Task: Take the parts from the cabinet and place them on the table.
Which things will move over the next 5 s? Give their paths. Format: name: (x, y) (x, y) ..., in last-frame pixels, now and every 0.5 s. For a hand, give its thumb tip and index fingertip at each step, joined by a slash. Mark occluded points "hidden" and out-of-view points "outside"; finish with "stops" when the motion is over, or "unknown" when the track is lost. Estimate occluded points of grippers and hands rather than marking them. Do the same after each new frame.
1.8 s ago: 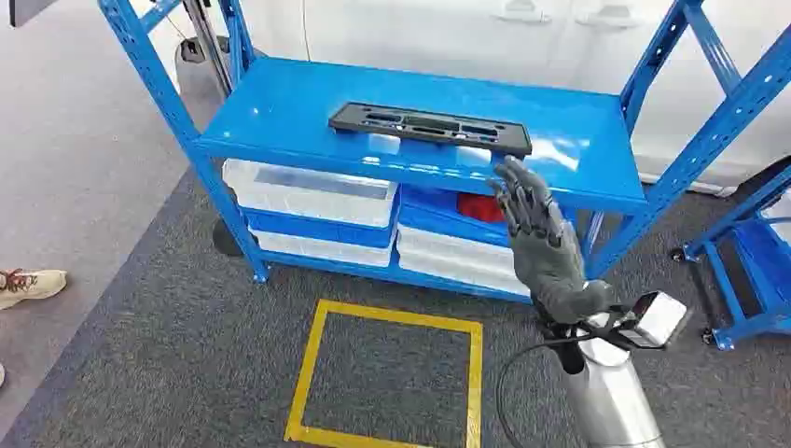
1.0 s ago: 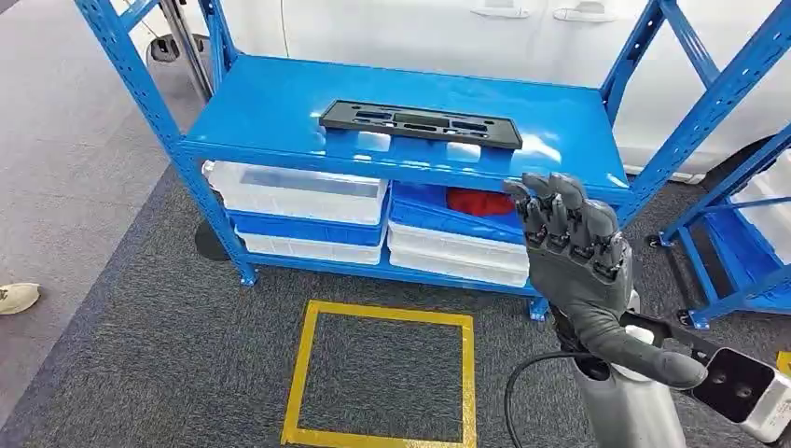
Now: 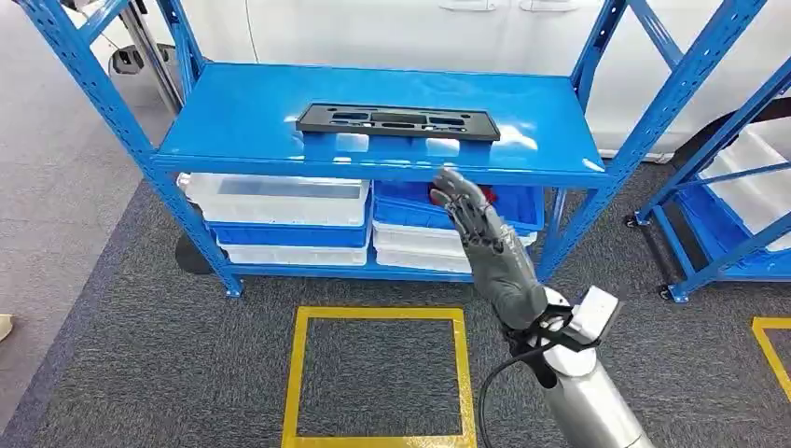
black license plate holder: (398, 121) (399, 121) (400, 121) (393, 125) (393, 131) (388, 139) (395, 161) (386, 188) (378, 209) (369, 229) (375, 246)
right robot hand: (524, 316)/(442, 170) (527, 321)/(442, 176) (531, 326)/(441, 182) (534, 324)/(442, 180) (536, 319)/(443, 174) (539, 314)/(449, 167) (531, 328)/(449, 182) (517, 340)/(436, 196) (454, 333)/(403, 210) (392, 326)/(370, 224) (341, 318)/(323, 239)

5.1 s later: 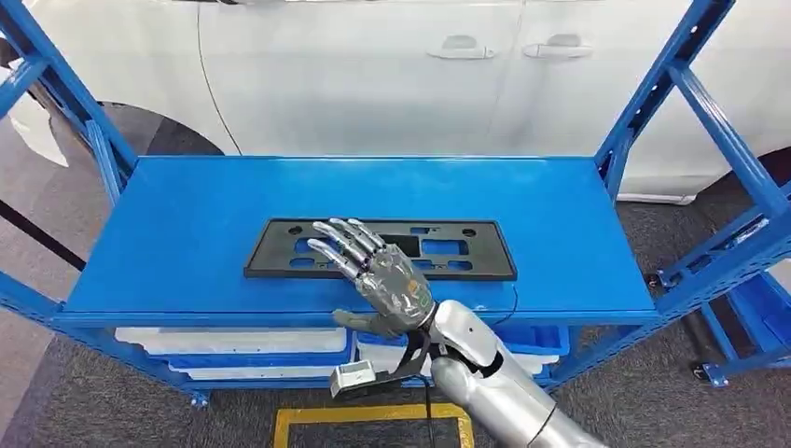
black license plate holder: (381, 249) (367, 265) (378, 269) (365, 272) (371, 268) (360, 266) (364, 269) (355, 274) (355, 275) (358, 275) (361, 276)
right robot hand: (335, 316)/(309, 243) (329, 324)/(278, 272) (316, 343)/(262, 297) (321, 350)/(267, 308) (308, 322)/(264, 266) (290, 290)/(253, 220) (282, 285)/(244, 216) (290, 308)/(247, 242) (301, 315)/(254, 255) (312, 318)/(261, 264) (324, 320)/(268, 273)

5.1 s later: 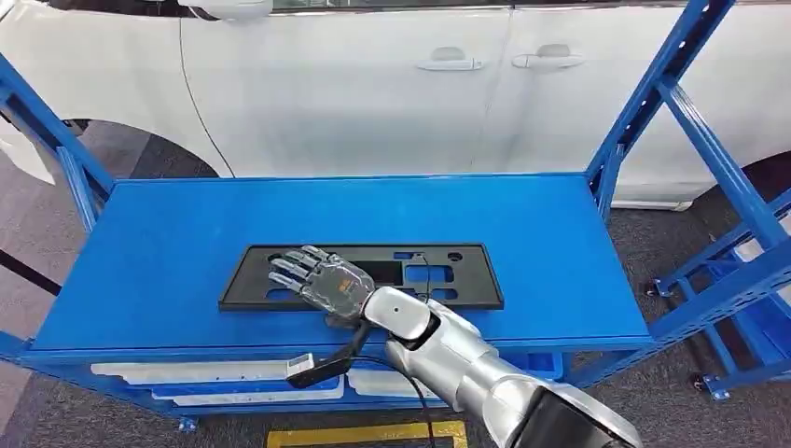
black license plate holder: (362, 276) (355, 271) (365, 264) (361, 255) (365, 254) (357, 244) (365, 202) (526, 207) (499, 223) (444, 240) (410, 240)
right robot hand: (326, 321)/(269, 275) (336, 301)/(294, 259) (345, 285)/(315, 244) (363, 281)/(349, 257) (367, 279)/(352, 256) (364, 273)/(353, 246) (384, 257)/(389, 213) (525, 295)/(525, 240) (490, 334)/(490, 265) (434, 358)/(431, 264) (405, 355)/(404, 251)

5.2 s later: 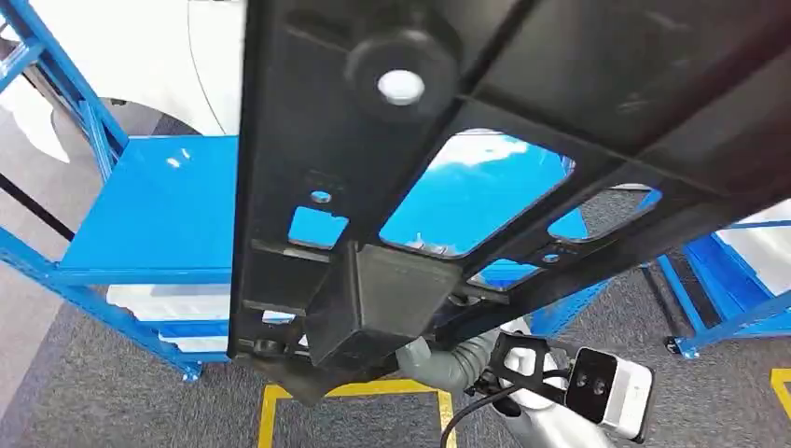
black license plate holder: (408, 235) (406, 224) (403, 213) (402, 205) (403, 212) (393, 233) (395, 251) (392, 269) (375, 282) (358, 294) (292, 296)
right robot hand: (405, 349)/(405, 248) (405, 332)/(405, 232) (405, 315)/(405, 217) (407, 302)/(406, 204) (410, 313)/(406, 207) (402, 329)/(391, 223) (408, 343)/(392, 240) (410, 356)/(390, 259) (397, 368)/(377, 283) (383, 380)/(364, 307) (329, 387)/(322, 316)

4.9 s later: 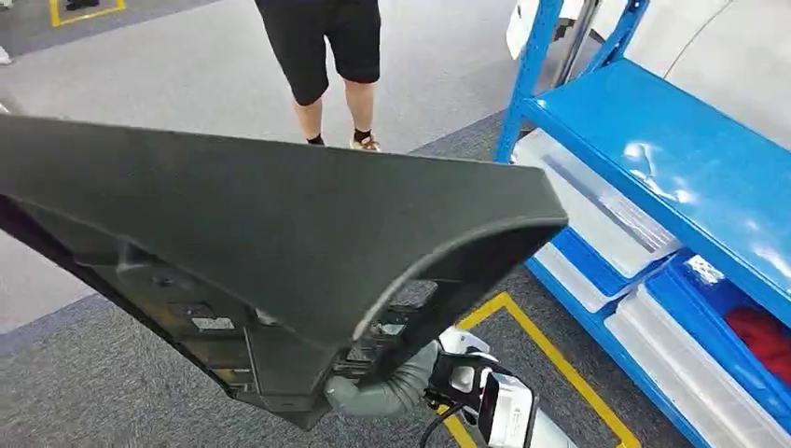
black license plate holder: (297, 297) (273, 298) (245, 309) (241, 312) (241, 304) (245, 297) (250, 290) (255, 287) (260, 285) stops
right robot hand: (331, 389)/(324, 317) (318, 385)/(315, 317) (302, 391)/(303, 324) (297, 391)/(306, 324) (296, 386)/(308, 322) (300, 379)/(313, 316) (305, 373)/(317, 310) (308, 369)/(322, 307) stops

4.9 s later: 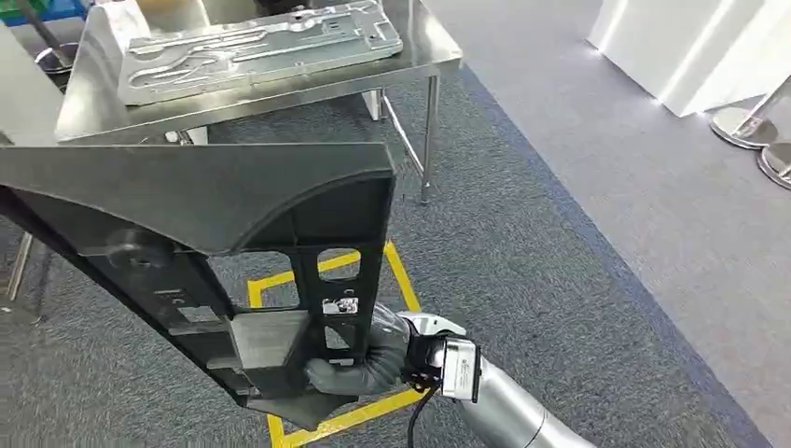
black license plate holder: (260, 285) (267, 285) (270, 288) (278, 284) (281, 284) (283, 285) (286, 283) stops
right robot hand: (310, 366)/(324, 304) (317, 370)/(332, 307) (322, 371)/(337, 310) (327, 369)/(342, 308) stops

